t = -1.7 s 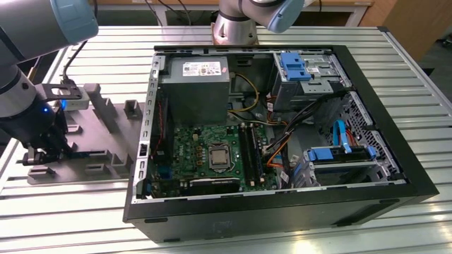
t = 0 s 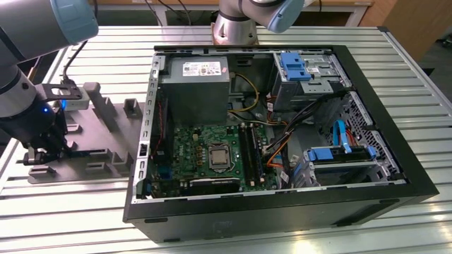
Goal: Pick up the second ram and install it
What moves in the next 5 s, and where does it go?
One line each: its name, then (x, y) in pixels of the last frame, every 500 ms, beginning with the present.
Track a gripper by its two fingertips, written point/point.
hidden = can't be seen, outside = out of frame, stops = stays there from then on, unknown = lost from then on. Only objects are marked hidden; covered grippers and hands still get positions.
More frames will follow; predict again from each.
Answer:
RAM stick: (73, 154) (72, 154) (72, 155) (72, 155) (72, 155) (71, 153) (69, 152) (66, 150) (63, 147) (59, 143) (56, 139)
gripper: (72, 162)/(72, 164) (72, 162)/(72, 164) (73, 162)/(72, 164) (72, 162)/(72, 164) (72, 162)/(72, 164) (72, 162)/(72, 164) (70, 160)/(70, 162) (67, 158)/(67, 160) (65, 156)/(64, 157) (61, 153)/(61, 155) (57, 150)/(57, 151)

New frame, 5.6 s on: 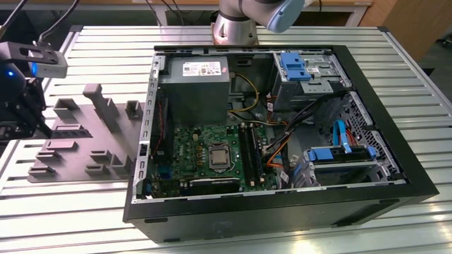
RAM stick: (51, 134) (46, 129) (41, 123) (34, 116) (28, 109) (21, 102) (12, 94) (9, 92) (10, 92) (13, 92) (15, 92)
gripper: (52, 144)/(51, 146) (46, 140)/(46, 142) (40, 135)/(40, 137) (34, 129)/(33, 131) (27, 123)/(26, 125) (19, 116)/(18, 119) (11, 110)/(10, 112) (9, 108)/(8, 110) (9, 108)/(8, 110) (14, 108)/(13, 110) (15, 107)/(13, 110)

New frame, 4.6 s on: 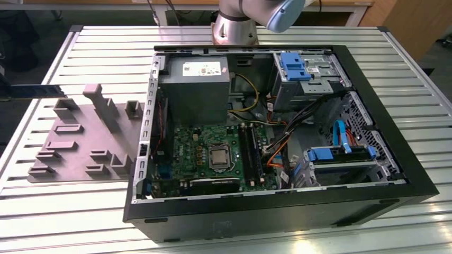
RAM stick: (14, 92) (15, 92) (19, 92) (24, 92) (28, 92) (29, 91) (29, 90) (32, 90) (35, 90) stops
gripper: (14, 108)/(13, 110) (15, 107)/(13, 110) (18, 107)/(17, 109) (25, 107)/(24, 109) (29, 107)/(28, 109) (28, 106)/(27, 108) (28, 106)/(27, 108) (31, 106)/(30, 108) (34, 105)/(33, 108) stops

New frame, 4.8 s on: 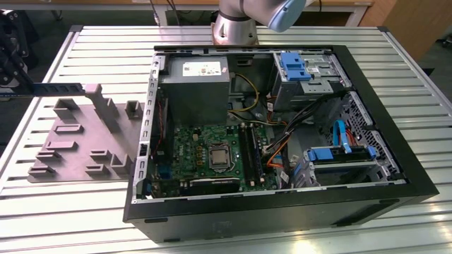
RAM stick: (36, 90) (37, 90) (39, 90) (40, 90) (41, 90) (43, 90) (43, 90) stops
gripper: (35, 105)/(34, 108) (36, 105)/(35, 107) (37, 105)/(36, 107) (39, 105)/(37, 107) (40, 105)/(39, 107) (41, 105)/(40, 107) (42, 105)/(41, 107) stops

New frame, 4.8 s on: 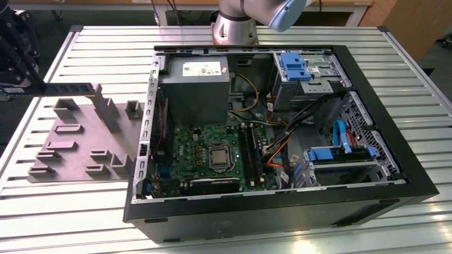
RAM stick: (47, 90) (48, 90) (49, 90) (50, 90) (51, 90) (51, 90) (52, 90) (53, 90) stops
gripper: (45, 105)/(44, 107) (46, 105)/(45, 107) (47, 105)/(46, 107) (48, 105)/(47, 107) (49, 105)/(48, 107) (50, 105)/(49, 107) (51, 105)/(50, 107) stops

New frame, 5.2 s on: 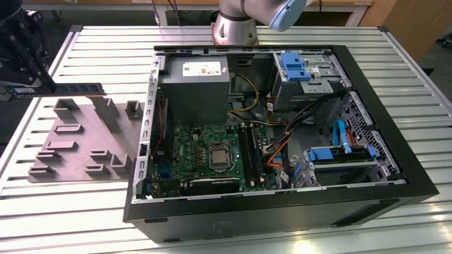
RAM stick: (57, 90) (58, 90) (59, 90) (60, 90) (61, 90) (62, 90) (63, 90) (65, 90) (67, 90) (69, 90) (71, 90)
gripper: (55, 105)/(54, 107) (56, 105)/(55, 107) (57, 105)/(56, 107) (58, 105)/(57, 107) (59, 105)/(58, 107) (60, 104)/(60, 107) (61, 104)/(60, 107) (62, 104)/(61, 107) (64, 104)/(63, 106) (66, 104)/(65, 106) (68, 104)/(67, 106)

